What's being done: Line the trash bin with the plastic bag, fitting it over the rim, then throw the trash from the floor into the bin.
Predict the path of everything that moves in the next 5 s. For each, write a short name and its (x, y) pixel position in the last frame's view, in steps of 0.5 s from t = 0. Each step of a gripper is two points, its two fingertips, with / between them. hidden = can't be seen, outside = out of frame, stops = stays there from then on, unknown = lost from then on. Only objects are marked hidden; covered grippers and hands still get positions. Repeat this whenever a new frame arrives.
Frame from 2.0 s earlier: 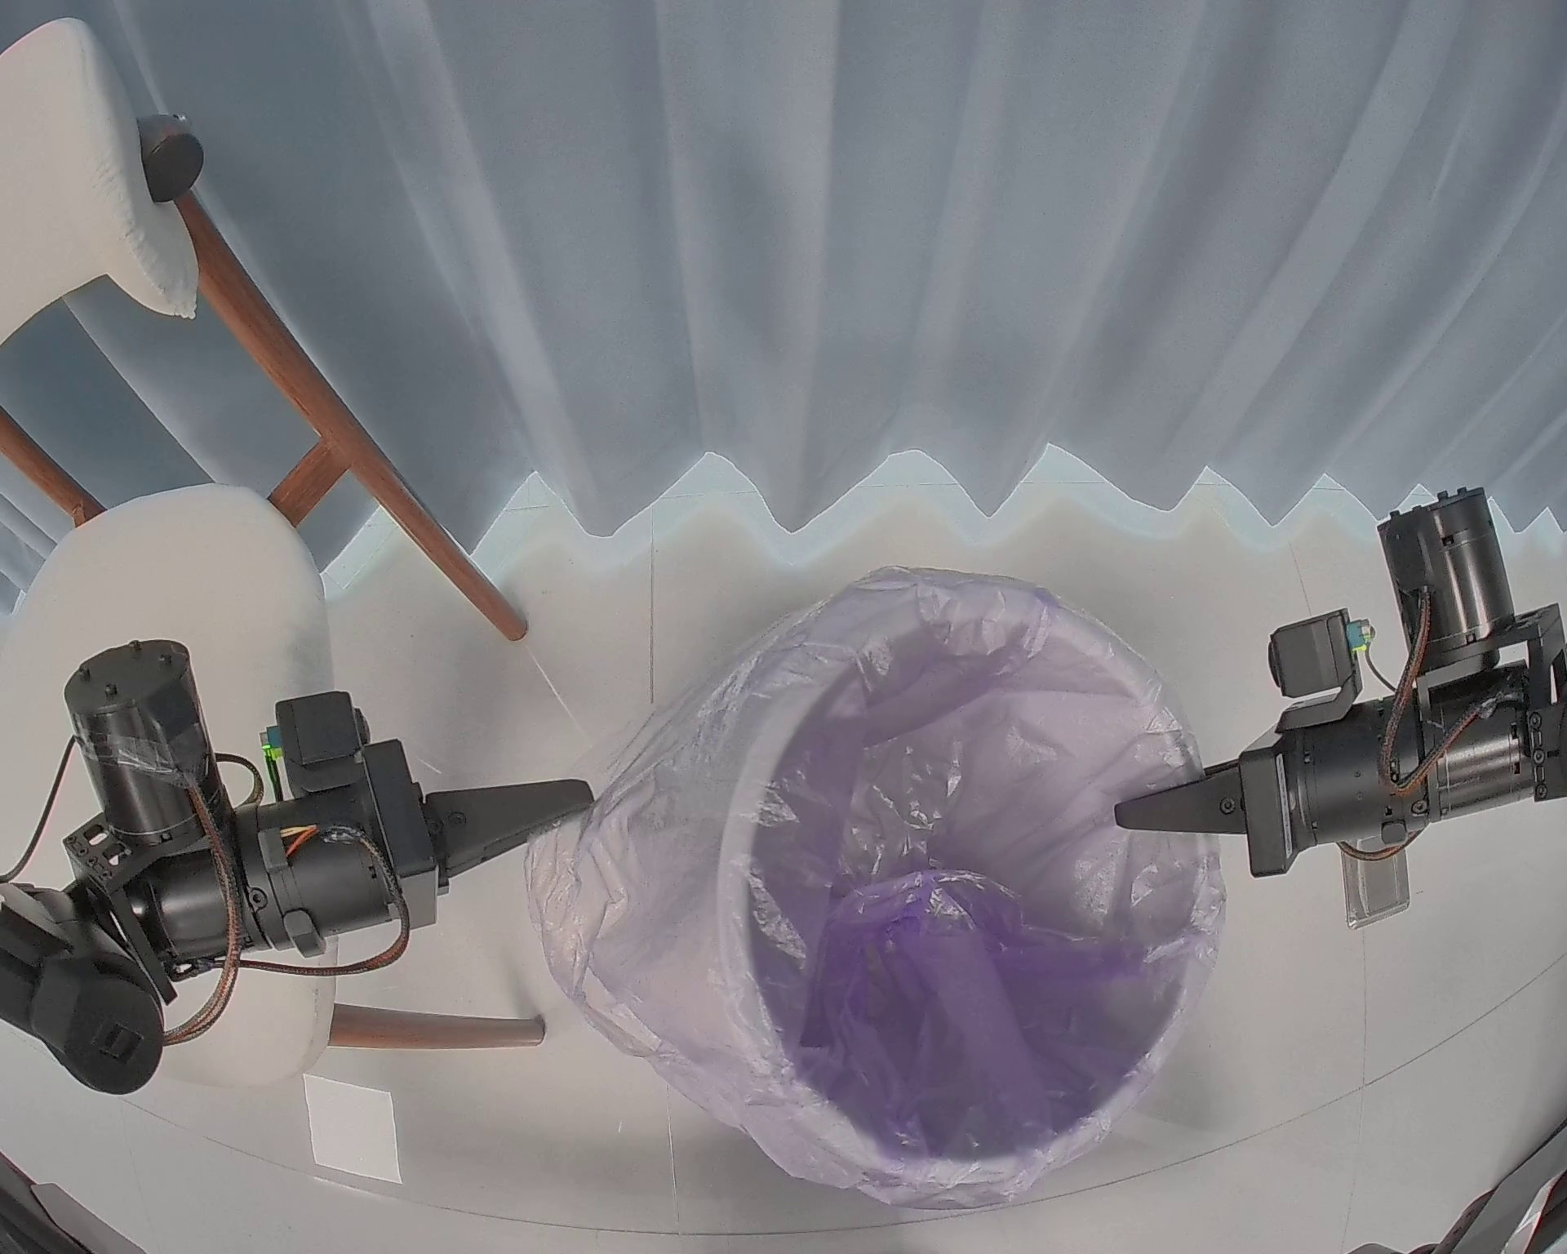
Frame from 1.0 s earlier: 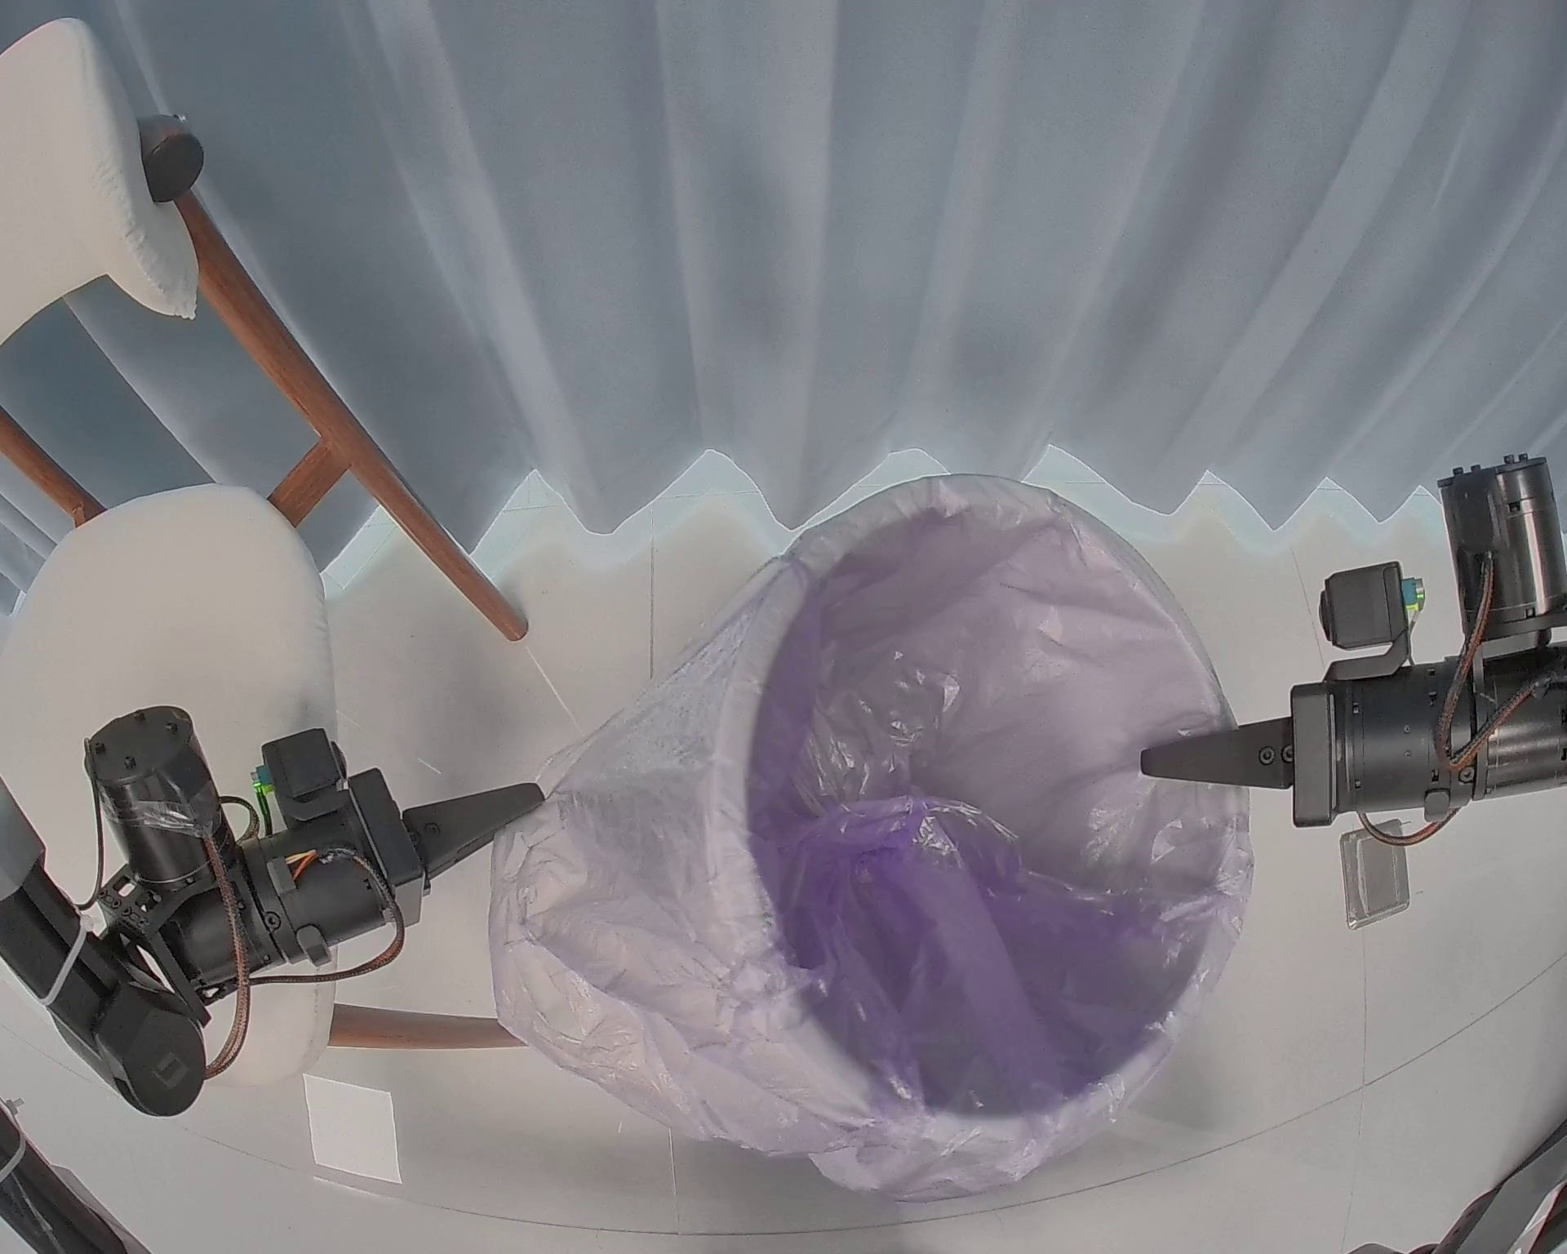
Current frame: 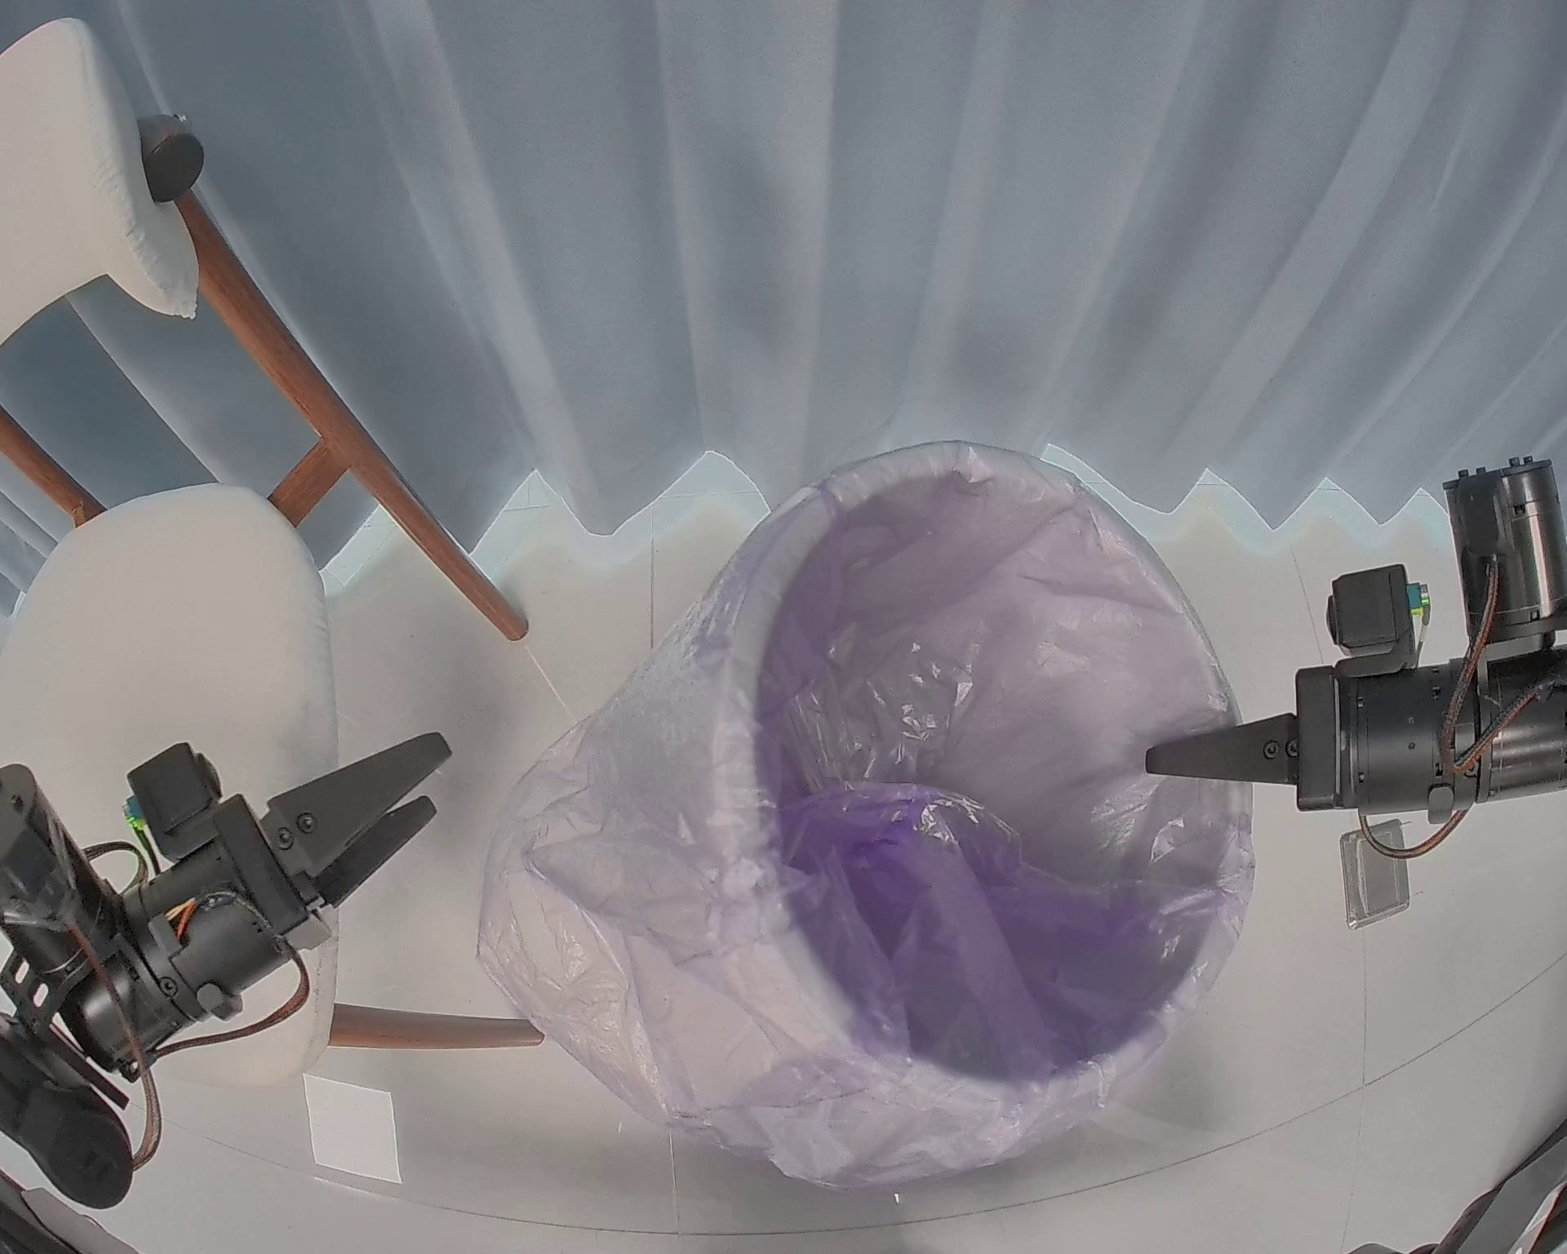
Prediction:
round trash bin: (984, 779) (972, 787) (957, 787) (937, 772) (921, 746) (908, 714) (905, 709) stops
purple plastic bag: (891, 830) (885, 835) (879, 833) (875, 814) (873, 782) (876, 747) (876, 738) (875, 735) stops
robot's left gripper: (428, 805)/(437, 751) (339, 796)/(319, 752) (271, 780)/(251, 729) (226, 788)/(215, 722) (205, 788)/(192, 720) (197, 784)/(186, 714) (180, 775)/(176, 712) (145, 767)/(143, 702) (130, 762)/(127, 697) stops
robot's right gripper: (1158, 768)/(1167, 769) (1141, 786)/(1151, 788) (1110, 811)/(1121, 813) (1086, 791)/(1098, 794) (1058, 759)/(1070, 763) (1042, 749)/(1054, 755) (1033, 757)/(1045, 764) (1025, 761)/(1037, 769) (1011, 779)/(1022, 787) stops

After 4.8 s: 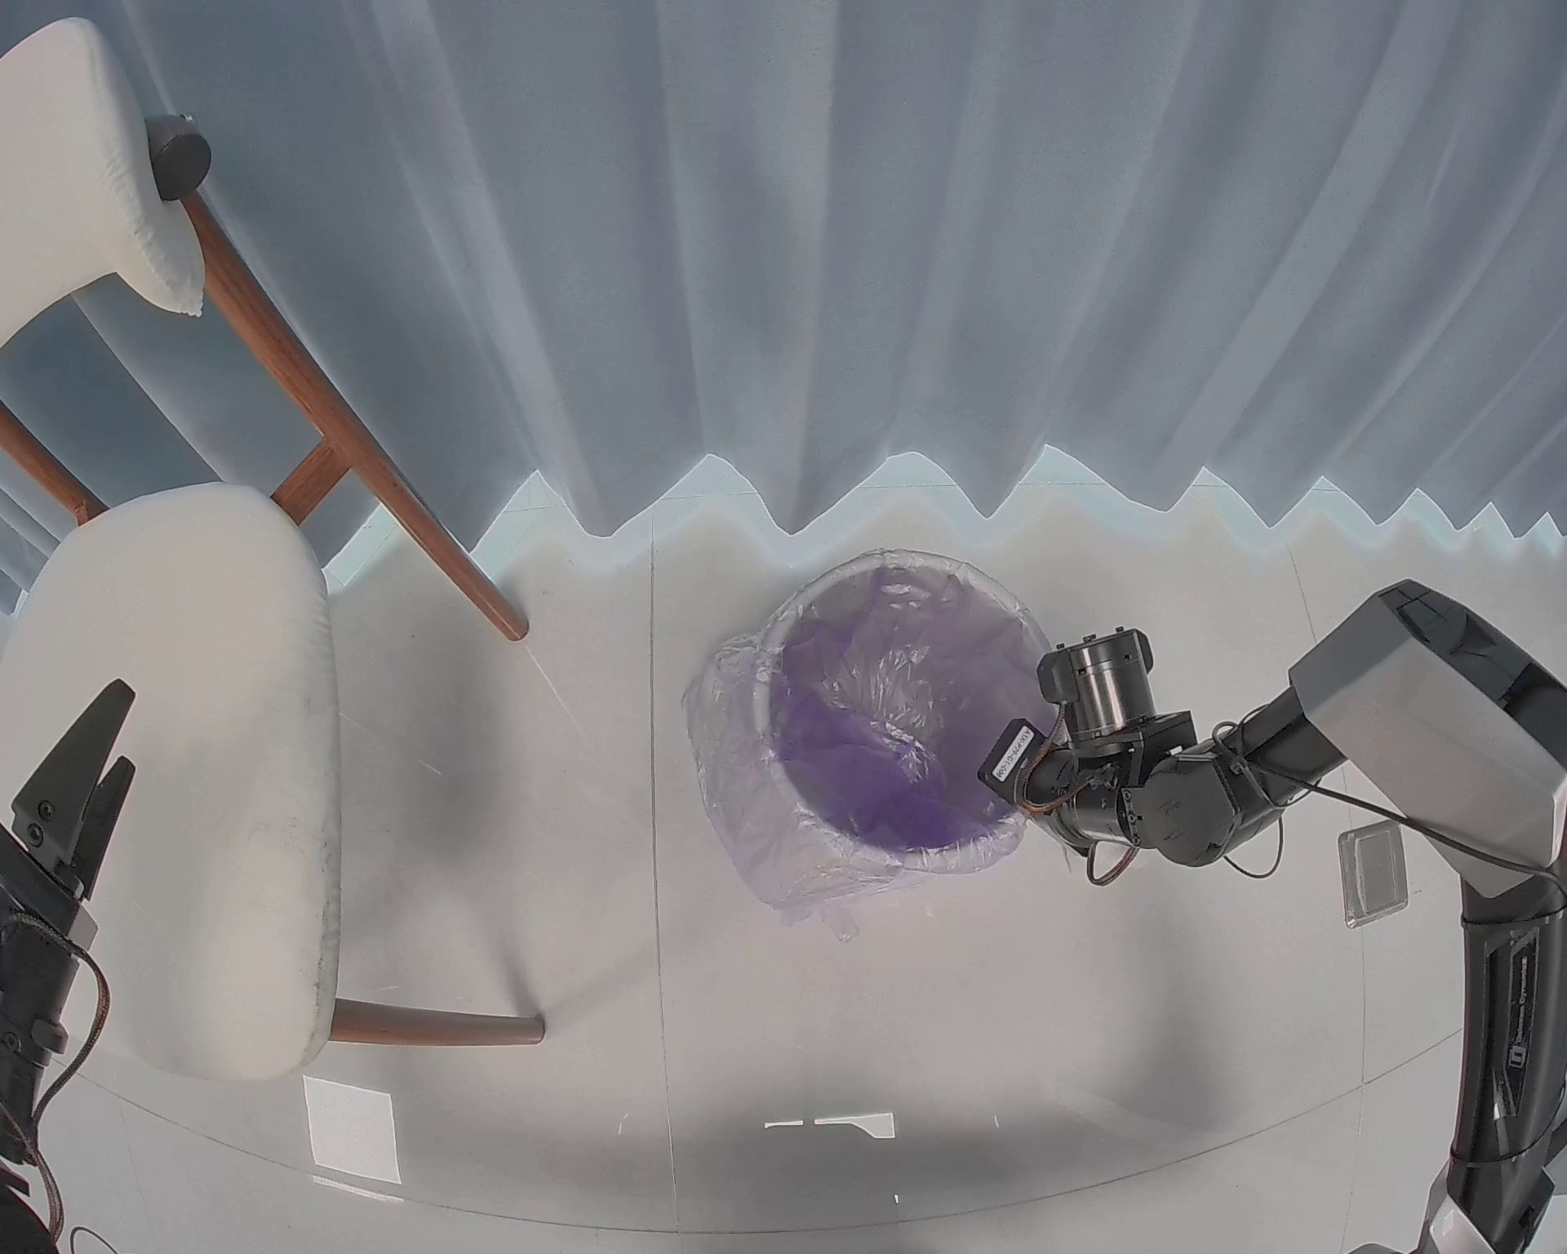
round trash bin: (904, 713) (886, 691) (881, 686) (881, 686) (881, 686) (881, 686) (881, 686) (898, 702) (925, 730) (889, 700) (889, 735)
purple plastic bag: (869, 732) (864, 715) (859, 710) (859, 708) (859, 708) (859, 708) (859, 708) (880, 721) (916, 742) (884, 715) (884, 732)
robot's left gripper: (124, 761)/(121, 694) (123, 761)/(119, 693) (125, 760)/(121, 697) (219, 793)/(259, 725) (509, 732)/(625, 648) (683, 880)/(807, 809) (760, 849)/(860, 755) (798, 864)/(873, 768) (813, 833)/(823, 822) (742, 743)/(756, 738) (731, 716)/(746, 718)
robot's right gripper: (1000, 783)/(1010, 792) (980, 762)/(1045, 812) (975, 694)/(1060, 766) (1058, 681)/(1145, 768) (1202, 683)/(1270, 786) (1282, 675)/(1331, 792) (1298, 678)/(1343, 796) (1303, 690)/(1347, 807) (1302, 692)/(1345, 810) (1301, 709)/(1344, 825) (1303, 733)/(1345, 846)

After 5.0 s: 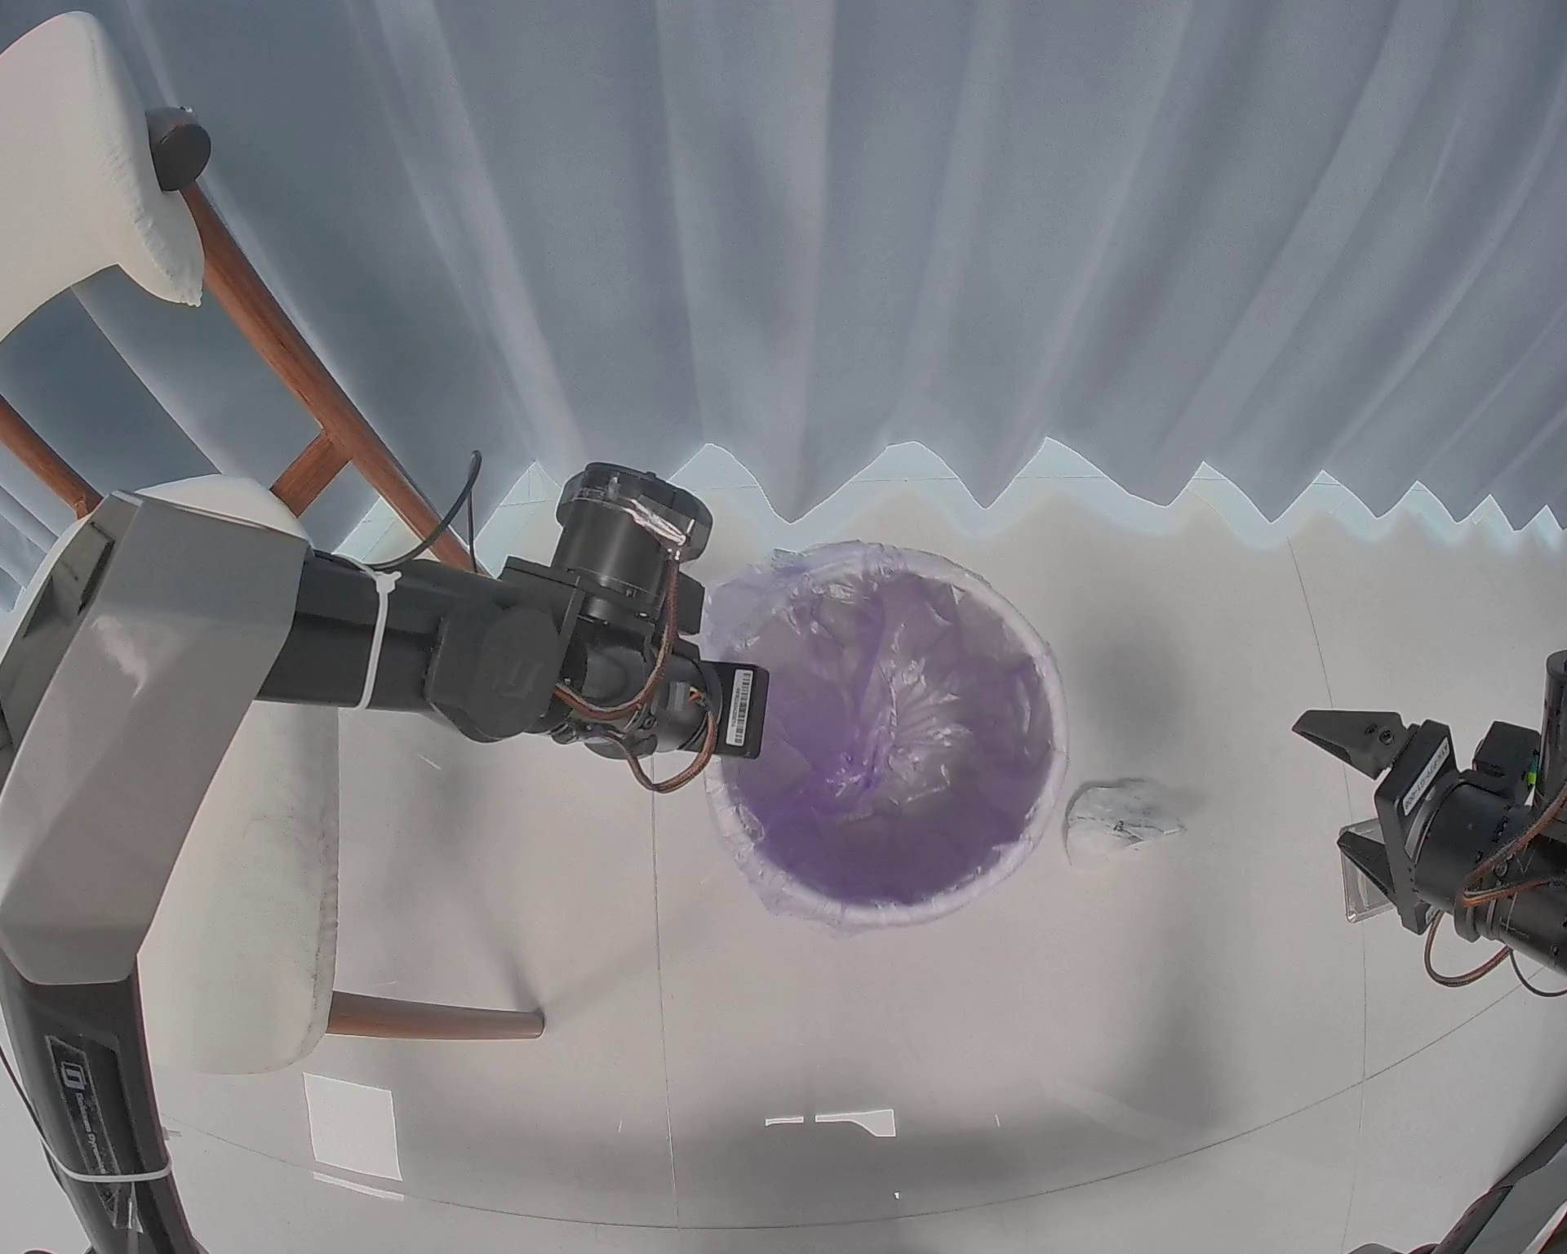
round trash bin: (889, 735) (859, 813) (850, 834) (808, 832) (763, 814) (737, 801) (731, 801) (700, 801) (617, 806) (633, 746) (654, 696)
purple plastic bag: (884, 732) (854, 818) (846, 839) (805, 837) (762, 820) (737, 808) (731, 808) (700, 808) (624, 816) (639, 763) (658, 718)
crumpled white trash wad: (1121, 820) (1121, 820) (1121, 820) (1121, 820) (1121, 820) (1121, 820) (1117, 821) (1097, 823) (1038, 833) (1042, 788) (1051, 751)
robot's left gripper: (731, 716)/(746, 718) (707, 780)/(722, 782) (707, 805)/(721, 808) (656, 803)/(775, 817) (593, 795)/(726, 807) (459, 864)/(598, 879) (402, 899)/(505, 860) (316, 851)/(402, 799) (241, 850)/(310, 790) (224, 845)/(288, 784) (193, 830)/(267, 777)
robot's right gripper: (1303, 733)/(1345, 846) (1302, 733)/(1343, 846) (1301, 736)/(1343, 848) (1301, 741)/(1344, 852) (1296, 760)/(1340, 869) (1279, 808)/(1329, 904) (1225, 807)/(1294, 888) (1144, 812)/(1233, 874) (1109, 834)/(1204, 888) (1079, 825)/(1176, 875) (1085, 749)/(1179, 789)

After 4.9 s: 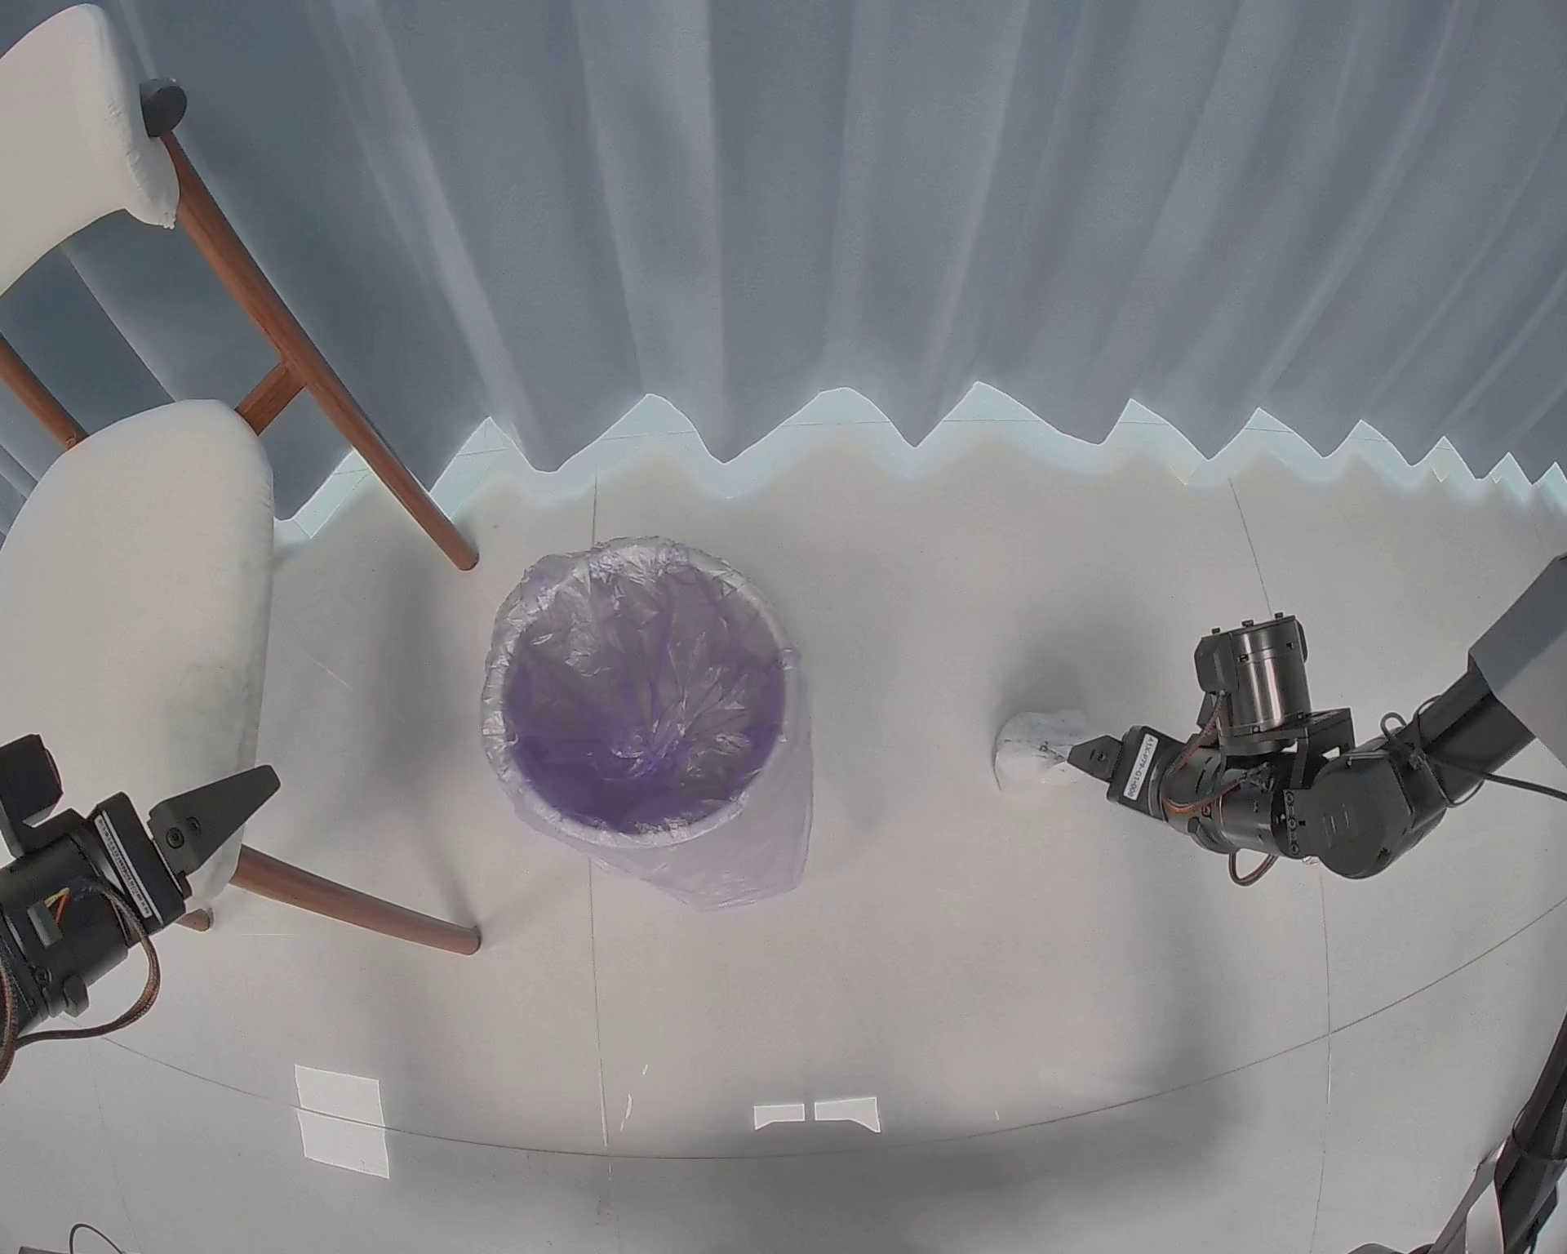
round trash bin: (646, 698) (683, 687) (698, 683) stops
purple plastic bag: (651, 720) (686, 710) (700, 705) stops
crumpled white trash wad: (1046, 752) (1072, 745) (1084, 750) (1087, 764) (1091, 778) (1093, 780) (1094, 773) (1104, 722) (1131, 655) (1170, 667) (1215, 705)
robot's left gripper: (194, 832)/(269, 779) (191, 825)/(265, 775) (190, 842)/(263, 794) (182, 862)/(255, 815) (179, 865)/(253, 819) (183, 868)/(258, 828) (177, 865)/(252, 823) (174, 895)/(247, 860) (151, 929)/(232, 937) (120, 1007)/(198, 1035) (111, 1065)/(195, 1117)
robot's right gripper: (1079, 762)/(1175, 802) (1107, 726)/(1192, 766) (1102, 670)/(1166, 739) (1089, 701)/(1142, 775) (1090, 757)/(1143, 826) (1095, 771)/(1134, 821) (1117, 775)/(1124, 784) (1126, 713)/(1134, 723) (1159, 640)/(1166, 651) (1198, 649)/(1206, 661) (1237, 689)/(1247, 701)

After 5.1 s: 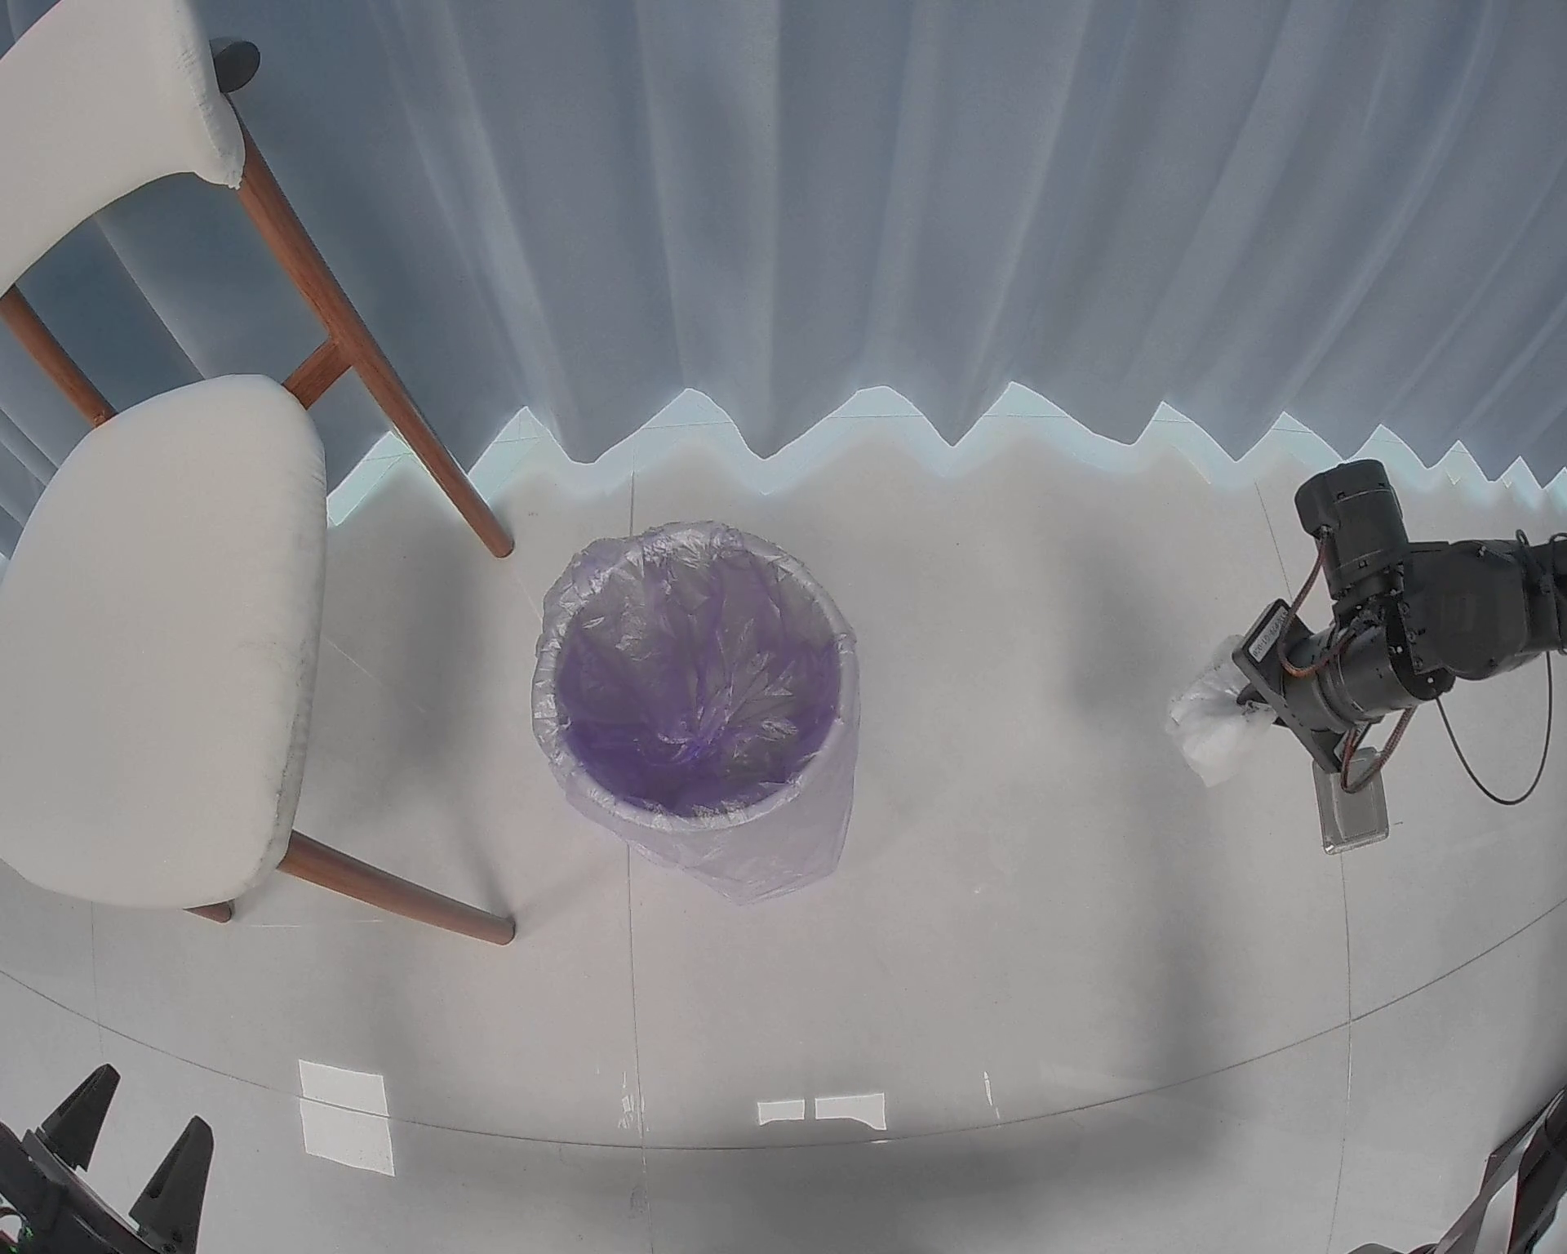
crumpled white trash wad: (1224, 713) (1237, 757) (1100, 694) (943, 688) (782, 697) (695, 700) (710, 696) stops
robot's left gripper: (114, 1071)/(202, 1126) (88, 1060)/(192, 1123) (75, 1045)/(182, 1111) stops
robot's right gripper: (1248, 707)/(1258, 718) (1257, 759)/(1270, 766) (1115, 718)/(1130, 716) (914, 606)/(929, 601) (724, 571)/(745, 565) (658, 595)/(792, 570) (923, 526)/(1055, 531) (1333, 597)/(1435, 604) (1516, 902)/outside (1543, 982)/outside (1457, 1061)/(1538, 999)

